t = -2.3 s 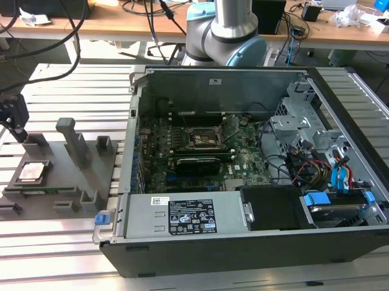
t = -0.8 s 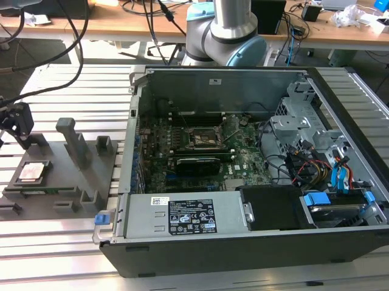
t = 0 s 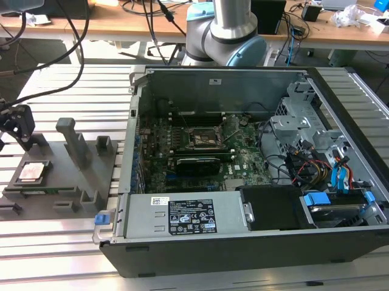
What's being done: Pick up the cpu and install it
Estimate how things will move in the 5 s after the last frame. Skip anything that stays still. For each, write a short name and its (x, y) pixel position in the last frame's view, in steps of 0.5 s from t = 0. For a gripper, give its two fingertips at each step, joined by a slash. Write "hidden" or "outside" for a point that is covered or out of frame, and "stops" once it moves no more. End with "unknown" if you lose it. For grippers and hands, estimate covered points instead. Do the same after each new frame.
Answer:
gripper: (36, 159)/(11, 160) (37, 160)/(13, 161) (37, 161)/(13, 162) (39, 162)/(15, 163) (40, 165)/(16, 166) (42, 167)/(18, 168) (43, 168)/(20, 170) (45, 172)/(21, 173) (47, 175)/(24, 176) (48, 175)/(25, 177) (50, 176)/(27, 178)

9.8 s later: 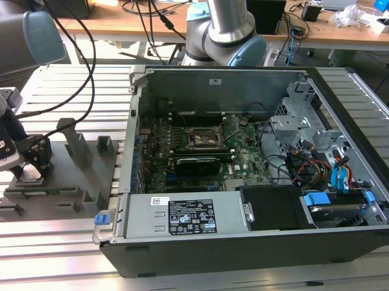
square silver CPU chip: (32, 172) (31, 171) (30, 170) (27, 167) (25, 165) (23, 163) (21, 161) (18, 158) (16, 155) (13, 152) (11, 150)
gripper: (51, 181)/(31, 183) (51, 180)/(30, 182) (49, 179)/(29, 181) (48, 177)/(27, 179) (46, 175)/(25, 177) (44, 172)/(23, 174) (42, 170)/(20, 172) (40, 168)/(19, 170) (39, 166)/(17, 168) (37, 164)/(15, 166) (35, 161)/(12, 163)

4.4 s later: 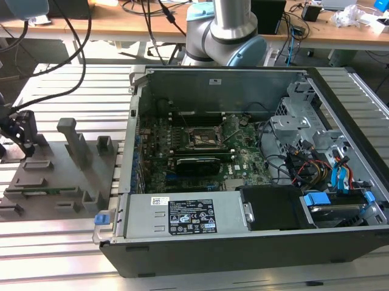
square silver CPU chip: (13, 153) (11, 150) (9, 148) (7, 145) (5, 142) (4, 139) (2, 136) (1, 133) hidden hidden hidden
gripper: (37, 164)/(15, 166) (35, 162)/(13, 164) (33, 159)/(10, 161) (31, 157)/(8, 159) (29, 154)/(5, 156) (27, 151)/(2, 153) (24, 148)/outside (23, 146)/outside (21, 144)/outside (18, 140)/outside (15, 137)/outside

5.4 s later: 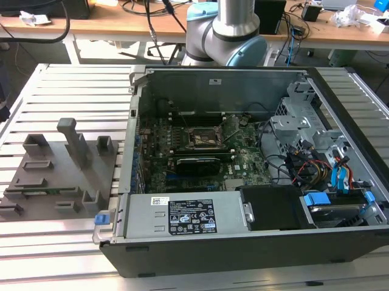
gripper: (13, 135)/outside (11, 132)/outside (8, 128)/outside (5, 124)/outside (3, 122)/outside (4, 114)/outside outside outside outside outside (10, 109)/outside

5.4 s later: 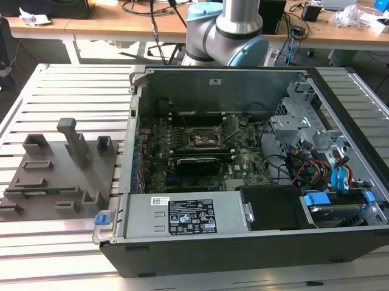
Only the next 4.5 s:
square silver CPU chip: hidden hidden (11, 86) (21, 86) (31, 86) (40, 86) (50, 86) (65, 87) (76, 87) (84, 87)
gripper: (19, 109)/outside (30, 110)/(1, 112) (41, 110)/(13, 112) (52, 109)/(24, 112) (59, 109)/(31, 111) (66, 109)/(38, 111) (77, 109)/(49, 111) (90, 109)/(62, 111) (99, 109)/(72, 111) (107, 109)/(80, 110)

